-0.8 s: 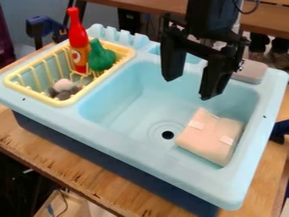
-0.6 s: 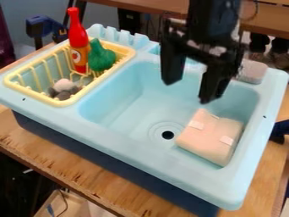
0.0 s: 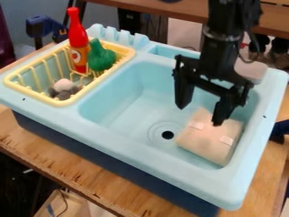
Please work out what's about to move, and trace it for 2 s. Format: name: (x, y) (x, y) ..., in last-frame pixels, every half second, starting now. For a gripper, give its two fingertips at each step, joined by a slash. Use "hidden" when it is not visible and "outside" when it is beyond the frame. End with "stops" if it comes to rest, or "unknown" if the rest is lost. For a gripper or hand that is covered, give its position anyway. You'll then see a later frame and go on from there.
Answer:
folded beige cloth: (210, 137) (209, 138) (204, 144) (198, 151) (193, 157)
black robot gripper: (182, 108)/(217, 124) (189, 115)/(224, 131) (184, 122)/(220, 138) (178, 129)/(216, 144) (173, 135)/(212, 151)

